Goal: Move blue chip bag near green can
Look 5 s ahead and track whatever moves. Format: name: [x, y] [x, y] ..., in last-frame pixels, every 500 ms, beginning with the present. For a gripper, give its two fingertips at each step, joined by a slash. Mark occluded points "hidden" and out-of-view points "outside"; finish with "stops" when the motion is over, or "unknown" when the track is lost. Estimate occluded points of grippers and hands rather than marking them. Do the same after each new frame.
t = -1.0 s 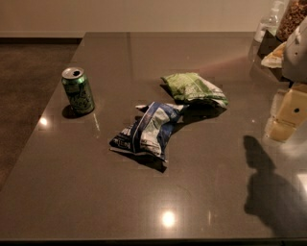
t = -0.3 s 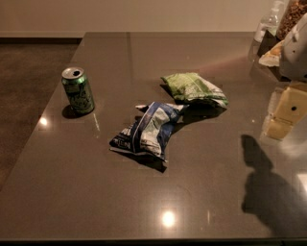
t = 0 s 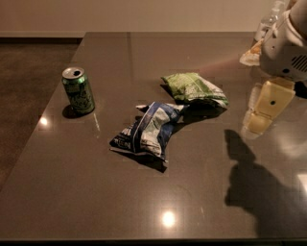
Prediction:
blue chip bag: [148, 131] [148, 131] [148, 131] [148, 131] [148, 131] [144, 135] [134, 129] [122, 120] [109, 110] [106, 113] [110, 120]
robot gripper: [248, 136]/[241, 61] [227, 134]/[221, 61] [193, 141]/[188, 72] [169, 146]/[163, 83] [159, 144]/[153, 93] [153, 138]/[151, 115] [144, 128]/[142, 116] [133, 116]/[131, 106] [122, 104]/[120, 96] [116, 108]/[114, 94] [116, 115]/[111, 85]

